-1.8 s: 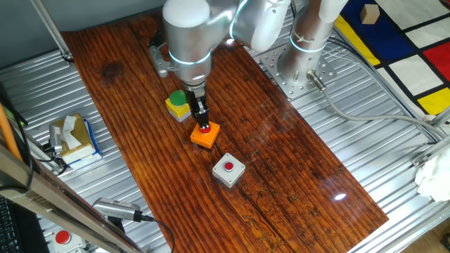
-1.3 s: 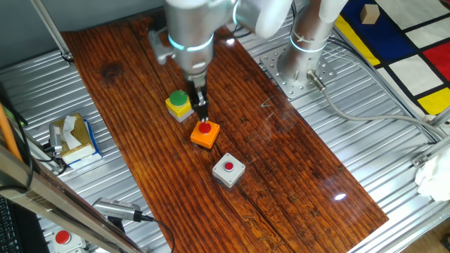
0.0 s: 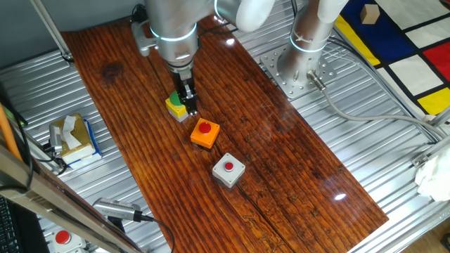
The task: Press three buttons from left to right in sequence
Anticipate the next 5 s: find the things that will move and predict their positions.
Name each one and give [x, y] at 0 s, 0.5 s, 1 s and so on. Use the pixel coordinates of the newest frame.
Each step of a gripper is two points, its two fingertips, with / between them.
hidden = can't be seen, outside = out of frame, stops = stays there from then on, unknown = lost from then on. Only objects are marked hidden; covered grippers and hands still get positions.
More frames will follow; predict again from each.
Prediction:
gripper: [191, 113]/[183, 94] [191, 113]/[182, 94] [191, 113]/[183, 94] [192, 111]/[183, 96] [193, 109]/[183, 97] [193, 110]/[182, 98] [192, 112]/[181, 100] [191, 131]/[181, 117] [197, 146]/[188, 130] [208, 152]/[201, 136] [208, 154]/[202, 138]

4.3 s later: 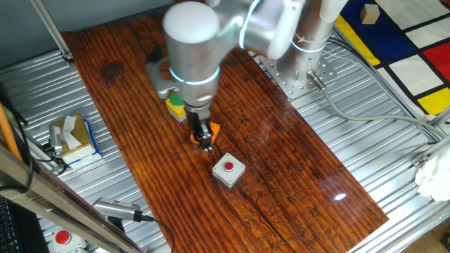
gripper: [204, 148]/[197, 132] [209, 152]/[202, 136] [207, 162]/[201, 146] [207, 164]/[201, 147] [208, 164]/[200, 148] [209, 163]/[200, 147] [209, 164]/[200, 147] stops

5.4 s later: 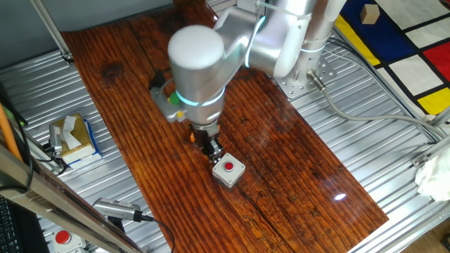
gripper: [211, 158]/[204, 148] [221, 156]/[212, 142] [227, 161]/[212, 137] [227, 169]/[211, 144] [226, 166]/[213, 146] [227, 165]/[214, 145] stops

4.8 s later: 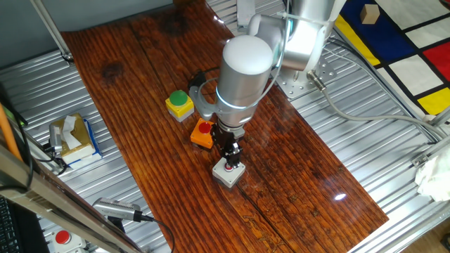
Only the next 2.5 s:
gripper: [228, 164]/[216, 144] [228, 165]/[216, 144] [228, 165]/[216, 144] [227, 165]/[215, 144] [230, 164]/[218, 143] [232, 152]/[220, 131]

